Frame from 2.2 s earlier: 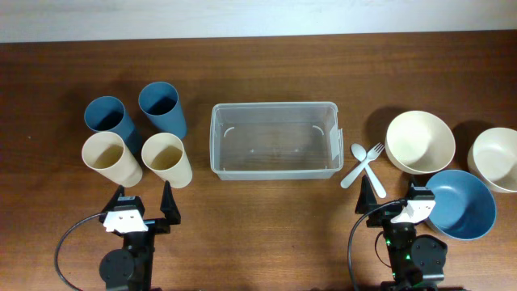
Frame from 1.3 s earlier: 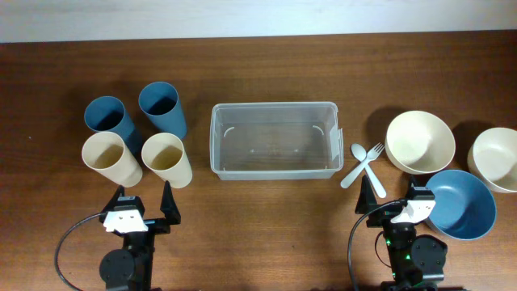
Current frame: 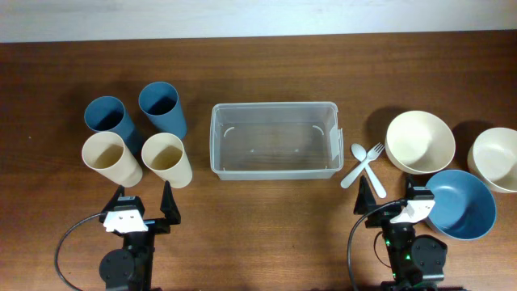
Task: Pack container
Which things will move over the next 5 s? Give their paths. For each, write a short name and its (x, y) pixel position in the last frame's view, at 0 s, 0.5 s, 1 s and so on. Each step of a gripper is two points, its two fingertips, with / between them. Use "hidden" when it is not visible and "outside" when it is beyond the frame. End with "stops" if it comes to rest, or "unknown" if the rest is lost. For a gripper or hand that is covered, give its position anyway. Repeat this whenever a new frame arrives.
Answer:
robot's right gripper: (363, 177)/(404, 177) (354, 182)/(393, 177) (354, 180)/(394, 175) (355, 174)/(395, 169) (354, 177)/(394, 172) (385, 164)/(432, 172) (373, 137)/(419, 145) (410, 132)/(449, 158) (435, 147)/(462, 178) (437, 133)/(463, 160) (434, 135)/(458, 160)

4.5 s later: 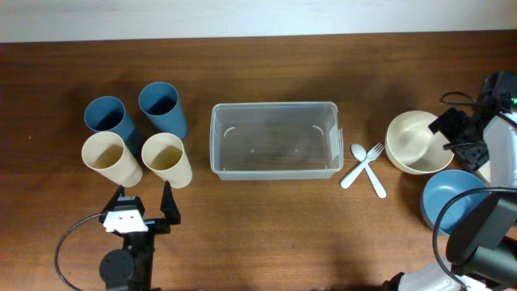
cream bowl: (420, 142) (420, 142) (418, 141) (414, 138) (415, 131) (414, 125) (410, 123) stops
robot's right gripper: (437, 133)/(463, 160) (434, 135)/(458, 160) (432, 142)/(449, 158) (434, 147)/(444, 156) (437, 151)/(437, 152) (437, 140)/(437, 140) (443, 121)/(451, 128) (427, 143)/(434, 149) (431, 144)/(431, 144) (428, 147)/(428, 147) (425, 143)/(431, 148)

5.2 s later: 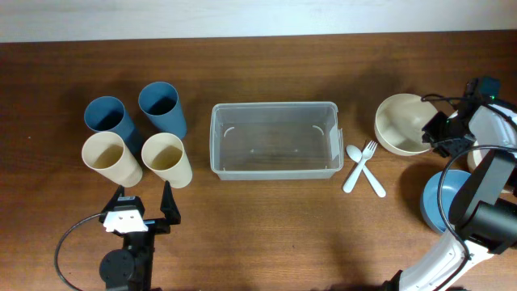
cream bowl: (408, 124) (408, 124) (408, 124) (408, 124) (406, 92) (351, 91) (303, 118) (296, 132) (290, 135) (285, 139) (283, 140)
robot's right gripper: (425, 141)/(433, 148) (422, 144)/(430, 151) (423, 147)/(423, 147) (426, 147)/(426, 147) (420, 114)/(420, 114) (368, 106)/(368, 106) (327, 121)/(327, 121) (321, 133)/(321, 133) (312, 137)/(312, 137) (309, 136)/(317, 136) (312, 137)/(319, 137)

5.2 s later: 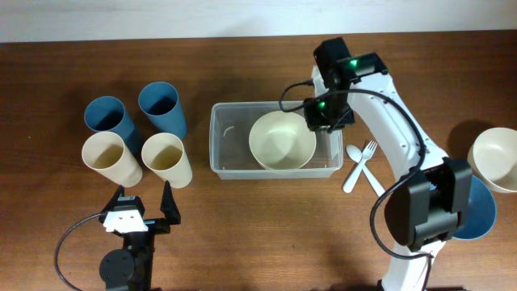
cream bowl: (501, 160) (501, 160) (501, 160) (501, 160) (501, 160) (501, 160) (501, 160) (501, 160) (497, 161) (500, 144) (508, 116)
robot's right gripper: (309, 128)/(318, 128) (286, 139)/(296, 136) (372, 113)/(394, 115) (482, 146)/(506, 165) (489, 182)/(500, 205) (508, 180)/(514, 204) (509, 179)/(514, 202) (506, 178)/(510, 200) (498, 192)/(499, 197) (497, 193)/(497, 193) (514, 145)/(514, 145)

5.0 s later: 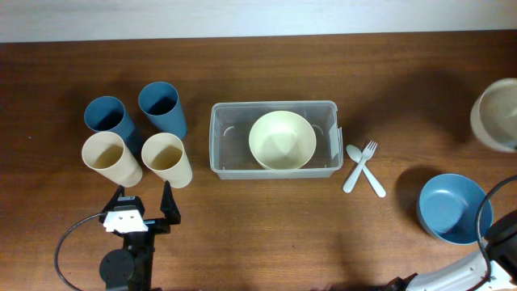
cream bowl: (508, 116) (397, 106) (306, 103) (293, 125) (288, 133) (284, 133) (280, 136) stops
robot's right gripper: (514, 145)/(514, 145) (405, 84)/(405, 84) (331, 109)/(331, 109) (317, 136)/(317, 136) (315, 133)/(315, 133) (313, 133)/(313, 133) (298, 136)/(316, 135) (299, 128)/(329, 128) (384, 108)/(420, 118) (450, 143)/(482, 167) (458, 218)/(473, 251)

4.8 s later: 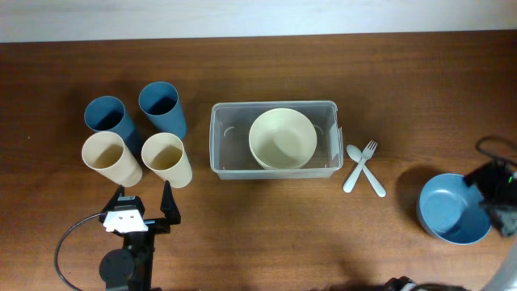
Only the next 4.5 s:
blue bowl: (455, 209) (455, 209) (455, 209) (453, 206) (441, 192) (449, 163) (405, 129) (353, 129) (301, 129) (285, 133)
robot's right gripper: (466, 186)/(487, 218) (462, 228)/(472, 262) (458, 224)/(465, 254) (453, 216)/(460, 242) (445, 220)/(445, 220) (456, 194)/(456, 194) (402, 141)/(402, 141) (327, 128)/(327, 128) (319, 133)/(319, 133) (306, 138)/(306, 138)

